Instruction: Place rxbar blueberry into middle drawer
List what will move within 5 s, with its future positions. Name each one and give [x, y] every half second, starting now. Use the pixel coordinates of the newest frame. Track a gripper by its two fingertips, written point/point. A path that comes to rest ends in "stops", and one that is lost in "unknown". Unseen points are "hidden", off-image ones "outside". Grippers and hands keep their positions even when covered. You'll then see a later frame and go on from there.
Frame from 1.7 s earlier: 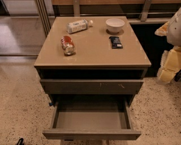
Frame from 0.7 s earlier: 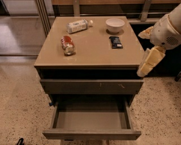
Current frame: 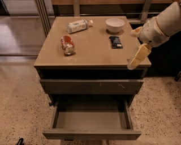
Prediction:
robot gripper: [130, 68]/[131, 33] [128, 69]/[130, 35] [125, 67]/[127, 36] [121, 63]/[124, 35] [117, 59]/[120, 35] [116, 58]/[118, 35] [114, 57]/[116, 35] [113, 57]/[114, 35] [113, 58]/[115, 37] [113, 59]/[115, 38] [113, 56]/[115, 39]

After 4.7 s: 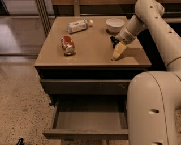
dark blue rxbar snack bar: [117, 42] [116, 44] [116, 45] [116, 45] [115, 46] [115, 45] [114, 43] [114, 45] [117, 49] [121, 54] [124, 59]
robot gripper: [113, 59]/[115, 38] [113, 54]/[114, 40] [113, 50]/[114, 41] [113, 47]/[113, 42] [113, 46]/[113, 43] [112, 43]/[112, 41] [112, 40]/[111, 39] [113, 42]/[112, 40] [118, 45]/[117, 42] [124, 48]/[122, 46] [127, 55]/[125, 52]

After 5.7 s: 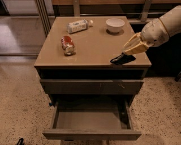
dark blue rxbar snack bar: [123, 59] [121, 67] [120, 76] [122, 81] [124, 85] [126, 90] [129, 93] [124, 101] [121, 108] [118, 113] [117, 116]
robot gripper: [124, 54]/[122, 51] [125, 58]/[122, 55] [126, 67]/[124, 62] [126, 72]/[125, 68] [127, 78]/[126, 74] [128, 83]/[127, 80] [130, 87]/[129, 84] [125, 98]/[124, 95] [120, 105]/[119, 102] [117, 110]/[116, 108] [116, 113]/[115, 110]

